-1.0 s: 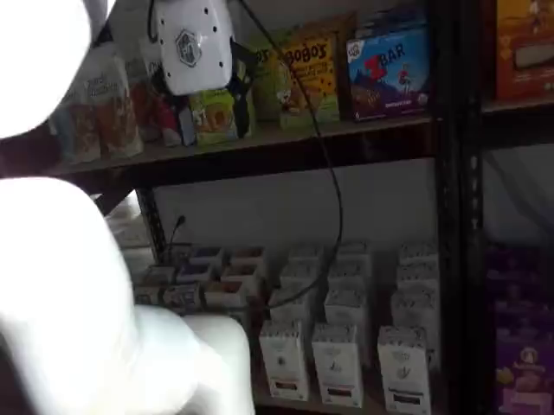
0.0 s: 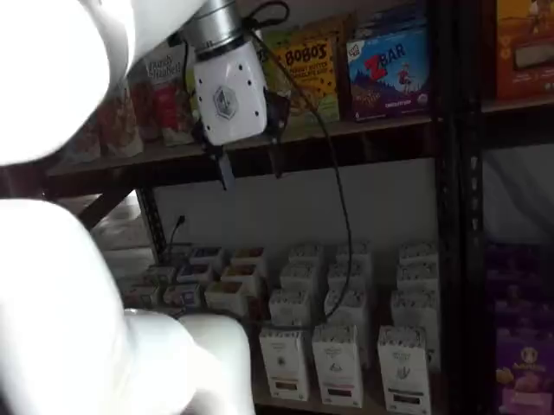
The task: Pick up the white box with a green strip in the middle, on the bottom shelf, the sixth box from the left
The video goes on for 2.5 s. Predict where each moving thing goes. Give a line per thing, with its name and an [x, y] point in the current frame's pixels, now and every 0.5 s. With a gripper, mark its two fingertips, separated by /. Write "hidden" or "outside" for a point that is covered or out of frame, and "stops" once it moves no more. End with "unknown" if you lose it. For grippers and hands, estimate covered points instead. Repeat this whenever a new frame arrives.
gripper: [231, 179]/[279, 168] [263, 238]/[307, 232] [285, 277]/[326, 274] [304, 303]/[344, 298] [311, 318]/[349, 316] [322, 336]/[357, 335]

